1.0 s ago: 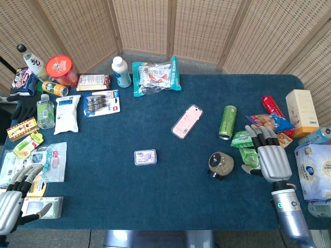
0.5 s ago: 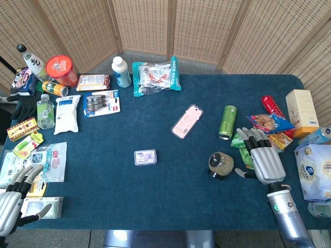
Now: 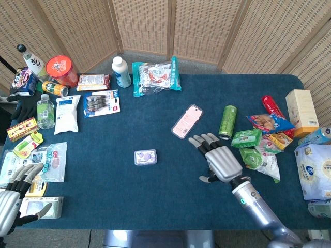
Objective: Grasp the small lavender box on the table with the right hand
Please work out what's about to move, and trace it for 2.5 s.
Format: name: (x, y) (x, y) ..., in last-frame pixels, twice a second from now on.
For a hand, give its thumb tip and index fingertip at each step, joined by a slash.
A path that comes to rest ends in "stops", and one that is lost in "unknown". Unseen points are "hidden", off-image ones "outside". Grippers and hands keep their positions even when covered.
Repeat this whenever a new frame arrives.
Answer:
small lavender box: (145, 158) (145, 158) (145, 158) (145, 158) (145, 162) (152, 159)
left robot hand: (51, 204)/(42, 164) (50, 205)/(41, 165) (47, 205)/(38, 165) (45, 205)/(34, 166) stops
right robot hand: (200, 178)/(189, 139) (173, 178)/(157, 143) (161, 176)/(144, 143) (157, 176)/(140, 145) (152, 174)/(137, 147) (155, 169)/(146, 145)

